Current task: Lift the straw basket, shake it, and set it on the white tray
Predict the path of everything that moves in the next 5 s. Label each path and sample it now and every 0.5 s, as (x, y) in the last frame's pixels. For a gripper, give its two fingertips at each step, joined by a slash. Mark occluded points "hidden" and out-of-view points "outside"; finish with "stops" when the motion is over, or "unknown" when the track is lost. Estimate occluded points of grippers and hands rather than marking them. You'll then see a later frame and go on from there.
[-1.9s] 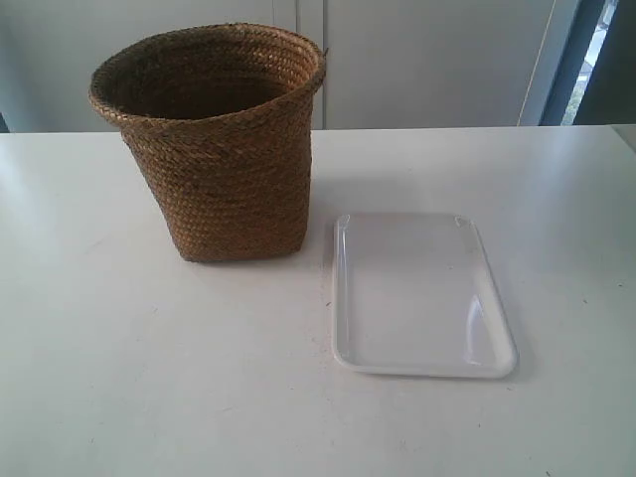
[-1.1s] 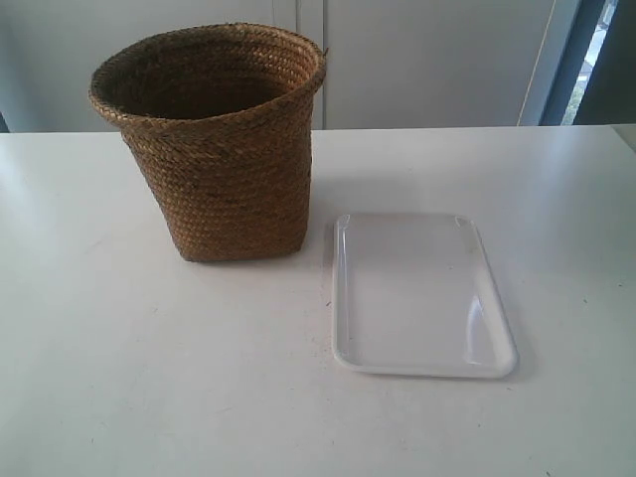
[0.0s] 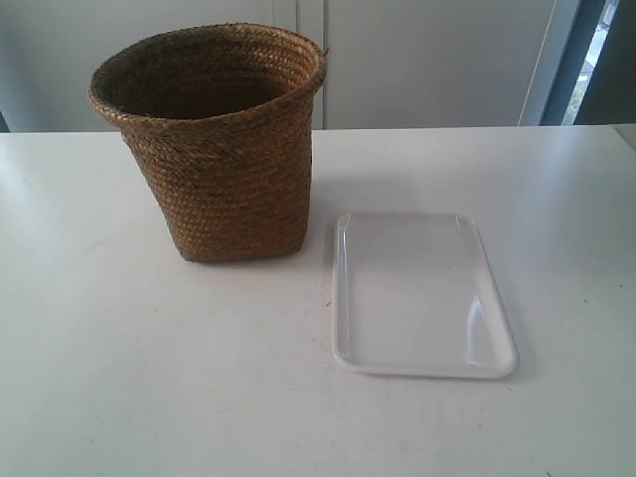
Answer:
woven straw basket: (215, 139) (215, 139) (215, 139) (215, 139) (215, 139) (215, 139) (215, 139) (219, 139) (222, 115) (223, 93) (221, 128)
robot's left gripper: outside outside (58, 21)/(62, 21) (61, 39)/(97, 24) (70, 70)/(127, 43) (75, 74)/(131, 47) (74, 67)/(130, 41) (116, 119)/(160, 94) (132, 82)/(145, 73) (128, 31)/(146, 23) (77, 87)/(96, 77)
robot's right gripper: outside outside outside (353, 27)/(405, 46) (322, 44)/(375, 67) (304, 55)/(356, 76) (285, 49)/(338, 72) (287, 102)/(317, 116) (302, 71)/(312, 75) (348, 18)/(361, 22) (413, 104)/(427, 107)

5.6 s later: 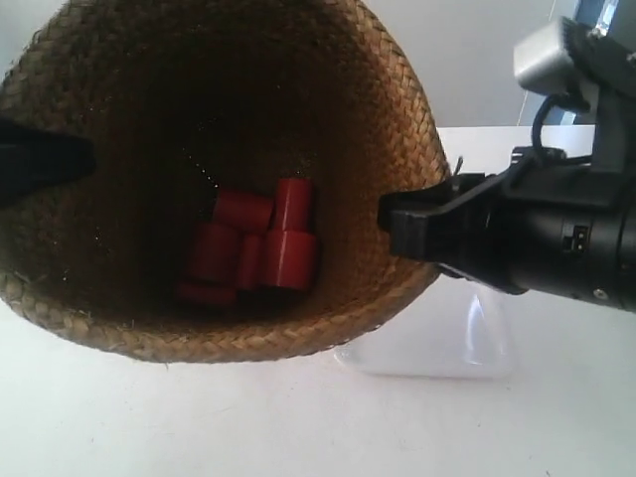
woven straw basket: (219, 169) (209, 159) (207, 154) (243, 159) (256, 169) (258, 173) (253, 115) (244, 157) (221, 151) (224, 162) (231, 184)
red cylinders: (250, 244) (245, 208) (246, 203) (266, 195) (286, 211) (284, 206) (293, 131) (272, 215) (250, 208) (257, 216) (256, 243)
robot's left gripper: (65, 146)/(82, 142) (32, 135)/(50, 132) (59, 152)/(78, 150) (107, 142)/(127, 143) (128, 163)/(147, 163) (105, 121)/(125, 121) (137, 97)/(157, 99) (82, 53)/(103, 53) (54, 38)/(74, 37) (54, 65)/(76, 66) (105, 131)/(125, 133)
robot's right gripper: (383, 211)/(396, 211) (369, 192)/(381, 191) (374, 189)/(385, 184) (393, 195)/(404, 191) (395, 196)/(406, 192) (421, 153)/(432, 149) (392, 155)/(403, 152) (405, 105)/(417, 102) (375, 112)/(386, 110) (391, 91)/(402, 88) (369, 191)/(379, 187)

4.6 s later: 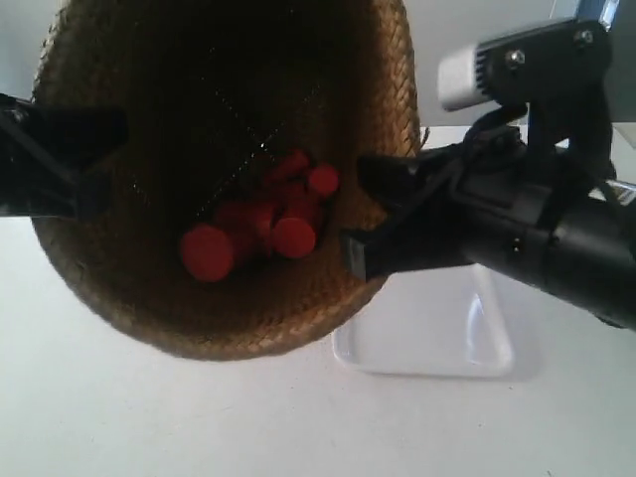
woven straw basket: (225, 164) (233, 174) (238, 130) (221, 122) (231, 157) (213, 163) (220, 143) (213, 162) (195, 172) (188, 165) (211, 168)
red cylinders: (258, 218) (257, 234) (254, 189) (235, 173) (266, 210) (249, 212) (254, 175) (254, 229) (225, 235) (218, 225) (237, 210)
robot's left gripper: (88, 107)/(109, 108) (93, 108)/(113, 110) (129, 128)/(151, 132) (98, 60)/(122, 65) (105, 89)/(129, 94) (71, 73)/(96, 76) (93, 85)/(118, 90) (97, 104)/(121, 107) (50, 59)/(75, 60) (86, 114)/(111, 117) (74, 82)/(99, 85)
robot's right gripper: (368, 151)/(378, 147) (353, 182)/(363, 178) (344, 186)/(354, 182) (363, 144)/(373, 140) (341, 167)/(352, 164) (365, 141)/(376, 137) (333, 173)/(344, 168) (317, 188)/(327, 183) (319, 136)/(330, 132) (330, 168)/(340, 164) (315, 149)/(326, 145)

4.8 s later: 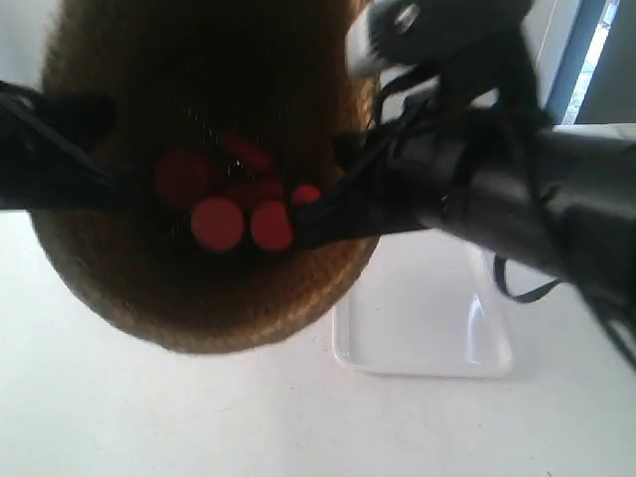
woven straw basket: (207, 159) (217, 181) (220, 162) (227, 169) (247, 141) (289, 101) (325, 73) (339, 91) (353, 105) (366, 117) (366, 136)
red cylinders: (237, 197) (238, 230) (253, 230) (256, 229) (262, 205) (302, 173) (336, 153) (345, 175) (354, 193) (362, 205) (350, 232)
robot's left gripper: (73, 96)/(98, 98) (102, 100)/(127, 103) (82, 107)/(108, 110) (109, 114)/(133, 117) (115, 52)/(140, 54) (181, 61)/(202, 62) (202, 22)/(219, 16) (224, 69)/(240, 62) (232, 83)/(248, 82) (247, 100)/(263, 100) (258, 120)/(274, 118)
robot's right gripper: (328, 150)/(339, 146) (316, 180)/(326, 175) (357, 162)/(367, 157) (346, 172)/(356, 167) (374, 137)/(385, 133) (414, 95)/(424, 92) (464, 20)/(474, 18) (449, 63)/(457, 63) (465, 116)/(473, 116) (481, 126)/(489, 126) (482, 132)/(490, 132)

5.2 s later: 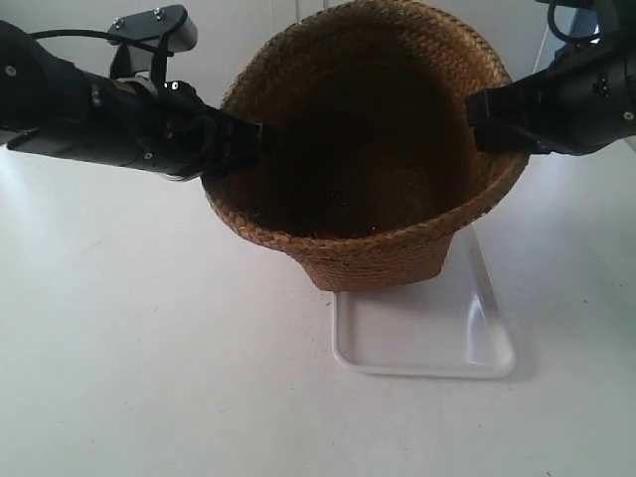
woven straw basket: (366, 144) (364, 144) (394, 151) (408, 165) (422, 179) (433, 190) (431, 189) (429, 190) stops
robot's left gripper: (248, 150)/(264, 147) (243, 159)/(258, 156) (260, 144)/(277, 139) (303, 165)/(320, 160) (319, 175)/(336, 170) (316, 169)/(334, 165) (301, 167)/(347, 159) (273, 140)/(330, 139) (243, 114)/(299, 118) (232, 118)/(236, 119) (171, 161)/(176, 162)
robot's right gripper: (480, 139)/(488, 139) (480, 139)/(488, 139) (516, 133)/(525, 133) (548, 153)/(558, 153) (565, 159)/(574, 158) (548, 180)/(558, 180) (520, 167)/(589, 165) (531, 125)/(614, 121) (563, 65)/outside (633, 81)/(633, 81) outside

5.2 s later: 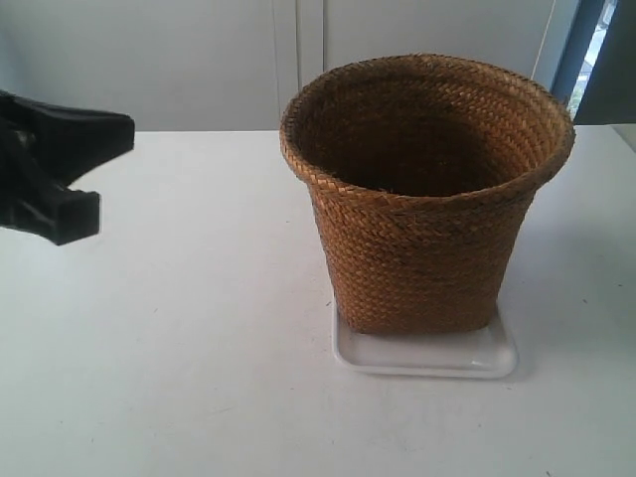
robot's left gripper: (124, 120)/(129, 121) (66, 165)/(70, 167) (18, 219)/(22, 221) outside outside outside outside stops

